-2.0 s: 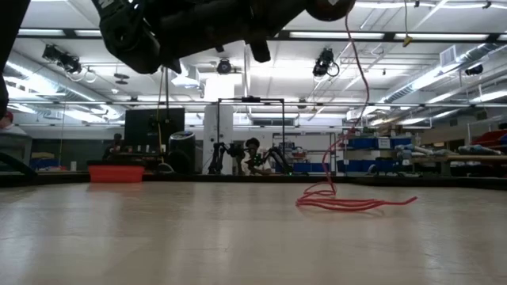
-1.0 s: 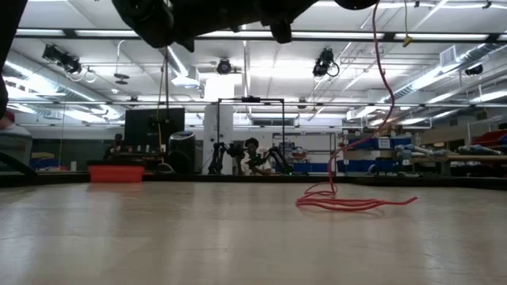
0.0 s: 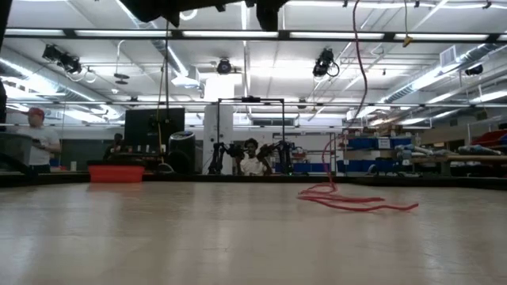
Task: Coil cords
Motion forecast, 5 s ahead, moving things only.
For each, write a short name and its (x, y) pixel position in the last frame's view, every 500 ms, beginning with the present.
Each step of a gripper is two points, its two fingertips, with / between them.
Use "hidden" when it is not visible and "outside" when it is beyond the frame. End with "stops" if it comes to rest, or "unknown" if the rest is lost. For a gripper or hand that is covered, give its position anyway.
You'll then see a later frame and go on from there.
red cord: (345, 155) (345, 157) (341, 160) (342, 157) (342, 155) (337, 149) (333, 142) (338, 142) (341, 141) (336, 135) (338, 128)
black spool: hidden hidden hidden hidden hidden hidden hidden hidden (300, 29) (295, 9) (295, 2)
robot's left gripper: outside (332, 27)/(336, 11) (336, 31)/(340, 14) (335, 36)/(339, 20) (334, 42)/(335, 41) (309, 39)/(309, 39) (299, 10)/(299, 10) outside outside outside outside
robot's right gripper: outside outside outside outside outside outside outside (327, 9)/(327, 9) (302, 12)/(302, 12) outside outside

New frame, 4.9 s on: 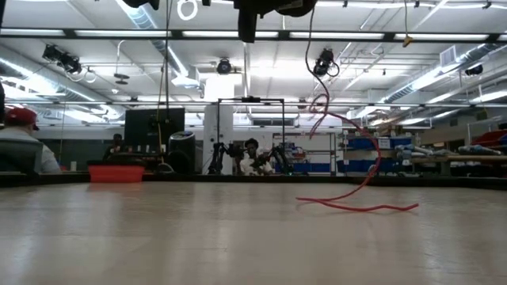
red cord: (337, 128) (339, 127) (342, 137) (337, 132) (333, 129) (330, 126) (326, 123) (306, 120) (263, 97) (263, 90) (304, 95)
black spool: (295, 2) (295, 2) hidden hidden hidden hidden hidden hidden hidden (334, 28) (326, 38)
robot's left gripper: outside outside (330, 2)/(330, 2) (314, 38)/(316, 36) (304, 45)/(309, 43) (304, 50)/(309, 48) (298, 67)/(303, 66) (292, 81)/(292, 81) (264, 52)/(264, 52) outside outside
robot's right gripper: outside outside outside outside outside outside outside outside outside (333, 3)/(333, 3) (326, 23)/(326, 23)

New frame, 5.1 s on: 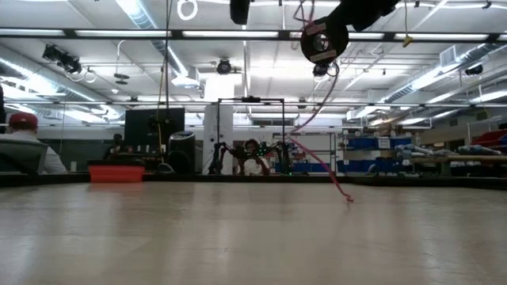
red cord: (314, 97) (317, 111) (338, 112) (360, 112) (352, 118) (345, 123) (345, 122) (344, 121) (346, 122) (353, 131) (349, 152)
black spool: (324, 40) (316, 31) (309, 17) (301, 2) hidden hidden hidden hidden hidden hidden (339, 5)
robot's left gripper: outside outside outside outside outside (323, 22)/(323, 22) (320, 25)/(321, 25) (320, 37)/(324, 36) (305, 42)/(311, 40) outside (306, 22)/(308, 14)
robot's right gripper: (325, 25)/(325, 25) (316, 13)/(316, 13) (315, 2)/(315, 2) outside outside outside outside outside outside outside outside

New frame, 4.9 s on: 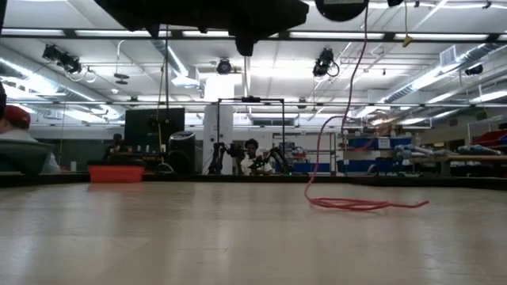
red cord: (350, 150) (342, 157) (339, 154) (339, 153) (339, 152) (339, 151) (339, 150) (339, 150) (339, 145) (334, 137) (333, 132)
black spool: (341, 2) (331, 13) (324, 6) (315, 19) (309, 26) (309, 22) (309, 19) (310, 17) (311, 7) (292, 2) (286, 1)
robot's left gripper: (306, 21)/(309, 13) (306, 21)/(309, 12) (309, 13)/(309, 12) (301, 32)/(301, 32) (294, 33)/(294, 33) (295, 28)/(295, 28) (293, 29)/(293, 29) (294, 25)/(294, 25) (296, 16)/(296, 16) outside outside
robot's right gripper: outside outside outside outside/(349, 0) (332, 65)/(333, 66) (319, 95)/(320, 96) (327, 102)/(328, 103) (321, 96)/(322, 97) (314, 77)/(314, 77) (310, 41)/(310, 44) outside

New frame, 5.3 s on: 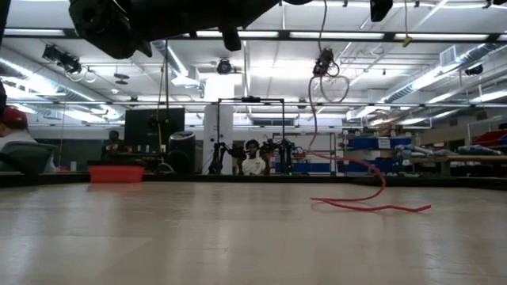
red cord: (339, 133) (340, 137) (340, 139) (342, 136) (346, 125) (349, 117) (350, 118) (351, 122) (346, 125) (343, 127) (342, 127)
black spool: (298, 1) (302, 1) (306, 2) (309, 1) hidden hidden hidden hidden hidden hidden hidden
robot's left gripper: outside outside (296, 5)/(296, 5) (297, 5)/outside (300, 11)/(302, 1) (314, 27)/(317, 16) (349, 57)/(354, 46) (345, 67)/(349, 62) (354, 44)/(356, 37) (336, 37)/(337, 30) (327, 66)/(329, 61)

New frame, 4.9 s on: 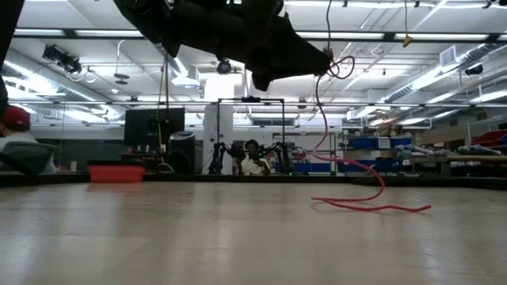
red cord: (342, 127) (342, 128) (342, 128) (339, 128) (327, 132) (327, 134) (328, 135) (321, 132) (310, 126) (288, 119) (258, 112)
black spool: hidden hidden hidden hidden hidden hidden (303, 23) (293, 17) (277, 7) (268, 1) hidden
robot's left gripper: (326, 67)/(329, 62) (327, 62)/(330, 56) (330, 37)/(334, 30) (336, 38)/(336, 38) (300, 51)/(300, 51) (272, 47)/(272, 47) (284, 16)/(284, 16) (303, 7)/(305, 7) outside outside (310, 1)/outside
robot's right gripper: outside outside outside outside outside (321, 19)/(321, 19) (320, 23)/(320, 23) (313, 1)/(313, 1) outside outside outside

